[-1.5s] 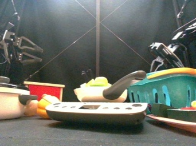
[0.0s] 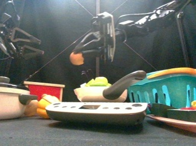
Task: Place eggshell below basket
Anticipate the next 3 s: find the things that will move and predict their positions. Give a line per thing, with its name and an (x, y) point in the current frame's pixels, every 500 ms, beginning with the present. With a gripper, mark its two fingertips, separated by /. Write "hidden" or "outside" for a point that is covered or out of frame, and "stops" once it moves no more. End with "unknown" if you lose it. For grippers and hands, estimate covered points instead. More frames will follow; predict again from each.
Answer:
brown eggshell: (77, 59) (64, 74) (50, 89) (50, 91) (49, 93) (44, 98) (33, 106)
left gripper: (40, 42)/(43, 53) (40, 45)/(43, 55) (40, 47)/(43, 57) (40, 48)/(43, 57) stops
right gripper: (73, 52)/(81, 55) (59, 66)/(67, 70) (45, 80)/(53, 84) (44, 79)/(52, 85) (40, 78)/(52, 87) (38, 80)/(51, 88) (36, 80)/(49, 87)

